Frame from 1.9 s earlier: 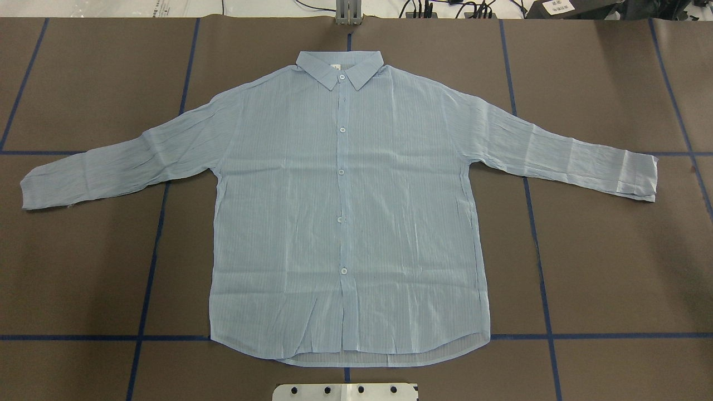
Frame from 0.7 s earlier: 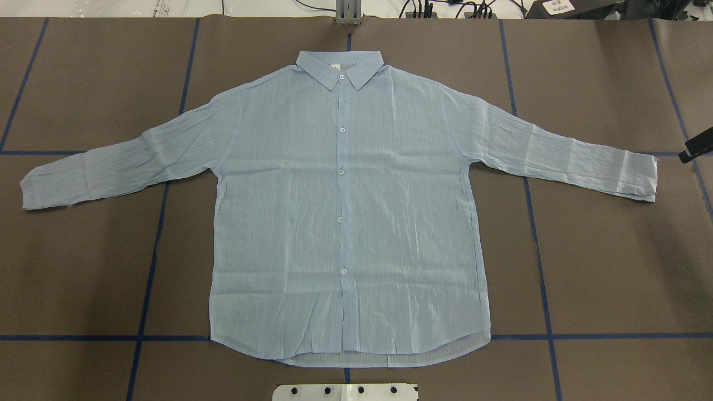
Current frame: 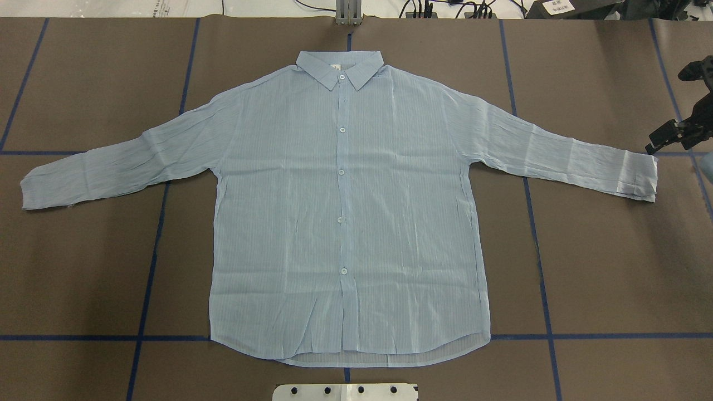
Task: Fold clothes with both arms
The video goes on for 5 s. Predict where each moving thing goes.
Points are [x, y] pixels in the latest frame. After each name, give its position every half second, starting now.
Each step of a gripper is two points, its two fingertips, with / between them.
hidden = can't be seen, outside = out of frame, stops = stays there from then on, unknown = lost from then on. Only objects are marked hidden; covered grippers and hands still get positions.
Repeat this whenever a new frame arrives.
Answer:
light blue button-up shirt: [345, 208] [345, 208] [345, 208] [345, 208] [345, 208] [345, 207] [338, 208] [327, 210] [320, 211] stops
robot's right gripper: [649, 151]/[683, 146] [642, 157]/[673, 152] [644, 162]/[672, 157] [643, 163]/[664, 159] [649, 163]/[653, 162] [636, 154]/[636, 154] [572, 147]/[573, 147] [447, 133]/[448, 133] [336, 104]/[337, 105] [290, 120]/[291, 120] [281, 127]/[281, 128]

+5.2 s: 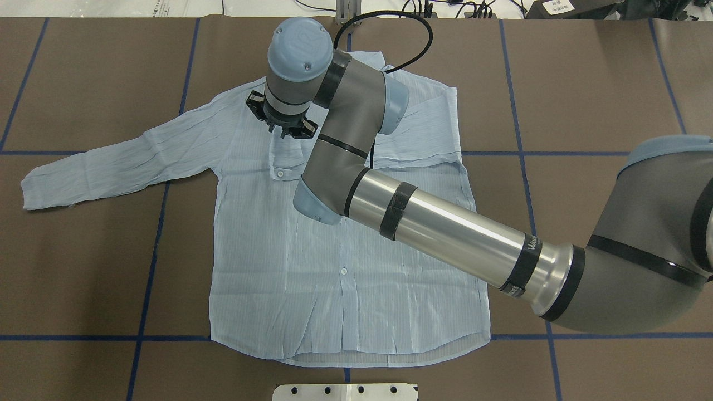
light blue button-up shirt: [317, 211] [317, 211] [317, 211] [317, 211] [317, 211] [317, 211] [324, 211] [332, 212] [340, 213] [343, 214] [347, 215]
robot's left gripper: outside outside outside/[18, 152] [15, 167]/[42, 169] [21, 175]/[44, 176] [22, 178]/[41, 179] [39, 176]/[40, 176] [101, 137]/[101, 137] [260, 139]/[261, 139] [369, 127]/[369, 126] [400, 146]/[402, 145]
robot's right gripper: [273, 129]/[282, 134] [253, 123]/[290, 144] [296, 110]/[332, 132] [311, 106]/[346, 129] [316, 104]/[351, 127] [316, 104]/[351, 127] [329, 99]/[364, 123] [424, 81]/[458, 103] [520, 78]/[556, 95] [542, 87]/[578, 101] [548, 92]/[584, 106]

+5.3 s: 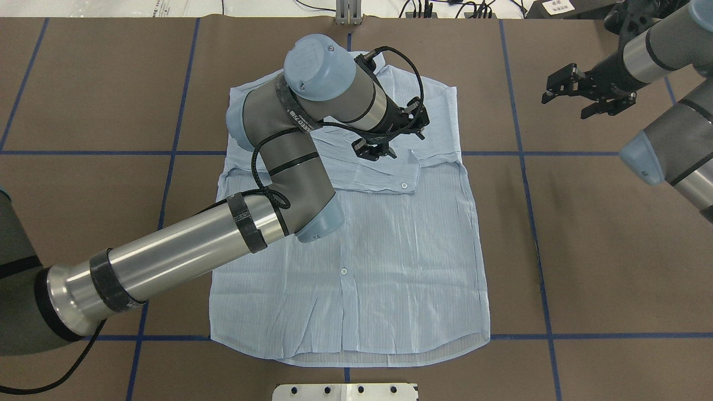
robot's left gripper: [396, 153]/[419, 137] [364, 164]/[402, 139] [294, 186]/[330, 161] [285, 184]/[320, 158] [283, 181]/[319, 155] [279, 182]/[315, 156] [276, 182]/[311, 157] [276, 181]/[311, 155] [275, 180]/[310, 154] [268, 186]/[303, 161] [238, 259]/[274, 239]
robot's right gripper: [542, 102]/[578, 115] [480, 156]/[517, 171] [449, 248]/[490, 266] [457, 294]/[494, 317] [469, 315]/[502, 339] [473, 328]/[505, 352] [471, 332]/[504, 355] [472, 328]/[504, 350] [481, 333]/[492, 341] [484, 334]/[484, 334] [479, 332]/[479, 332]

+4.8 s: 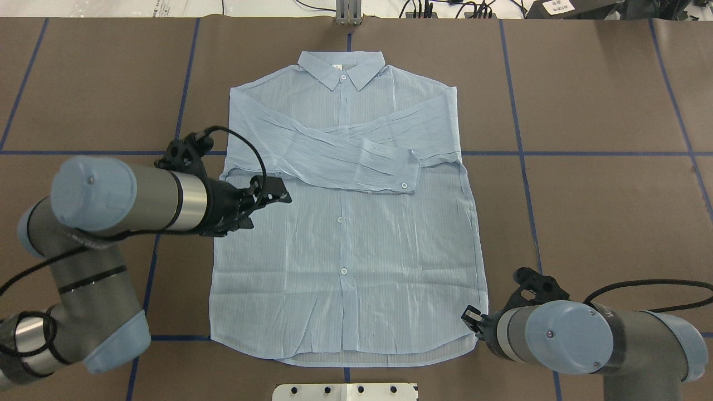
light blue button-up shirt: [349, 216] [349, 216] [349, 216] [349, 216] [349, 216] [350, 221] [353, 229] [350, 198] [348, 167] [348, 159] [348, 152]
robot's left gripper: [254, 220]/[288, 198] [208, 303]/[246, 286] [198, 343]/[234, 328] [211, 346]/[229, 338] [219, 337]/[219, 337] [220, 341]/[220, 341] [222, 350]/[222, 350] [228, 273]/[228, 273] [204, 188]/[204, 188] [213, 150]/[213, 150] [220, 109]/[220, 109]
robot's right gripper: [480, 333]/[481, 333] [479, 332]/[479, 333] [479, 335]/[479, 335] [479, 334]/[479, 334] [481, 330]/[481, 330] [485, 332]/[485, 332] [505, 337]/[505, 337] [495, 270]/[495, 271] [499, 188]/[499, 188] [479, 144]/[479, 144] [476, 116]/[476, 116]

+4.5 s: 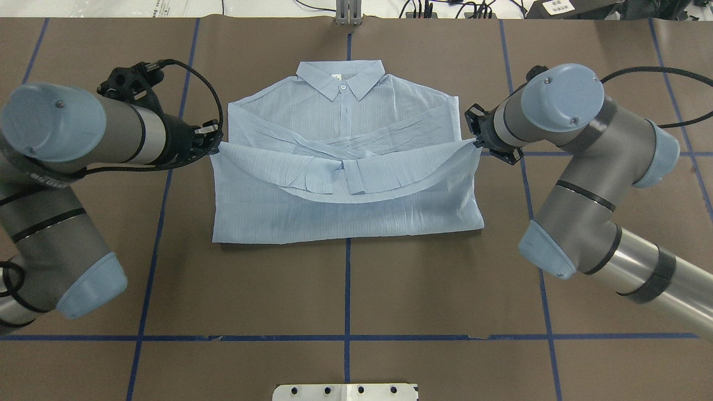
light blue button-up shirt: [348, 159] [348, 152] [347, 150] [347, 148] [346, 147] [346, 147] [346, 147] [346, 147] [346, 147] [350, 151] [365, 167]
robot's left gripper: [213, 149]/[213, 149] [220, 109]/[220, 109] [227, 98]/[227, 98] [228, 100]/[228, 100] [228, 101]/[228, 101] [227, 102]/[230, 100] [209, 94]/[228, 86] stops
robot's right gripper: [479, 143]/[479, 143] [476, 115]/[476, 115] [467, 102]/[467, 103] [459, 99]/[459, 99] [459, 100]/[459, 100] [455, 99]/[459, 104] [444, 106]/[467, 131] [453, 162]/[480, 191] [459, 178]/[485, 208] [462, 191]/[472, 205] [466, 198]/[466, 198]

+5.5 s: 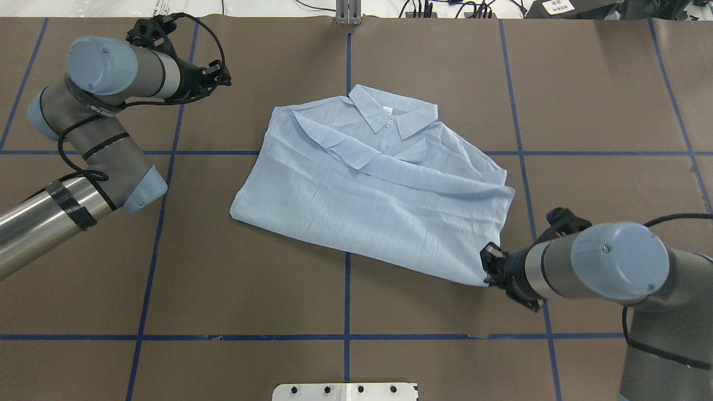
light blue button-up shirt: [379, 183] [397, 229] [414, 272] [414, 272] [414, 272] [413, 270] [409, 266] [406, 262] [379, 239] [338, 204] [335, 203]
robot's left gripper: [208, 92]/[228, 83] [218, 115]/[238, 102] [240, 188]/[269, 164] [259, 247]/[291, 221] [270, 274]/[300, 251] [275, 270]/[301, 251] [276, 265]/[297, 250] [274, 235]/[274, 235] [260, 153]/[260, 153] [269, 85]/[269, 85] [261, 87]/[281, 75]
robot's right gripper: [488, 276]/[488, 276] outside [483, 336]/[521, 373] [462, 223]/[497, 261] [454, 198]/[488, 232] [454, 197]/[488, 231] [455, 197]/[489, 231] [455, 197]/[489, 231] [454, 196]/[488, 231] [442, 194]/[476, 228] [402, 201]/[437, 232]

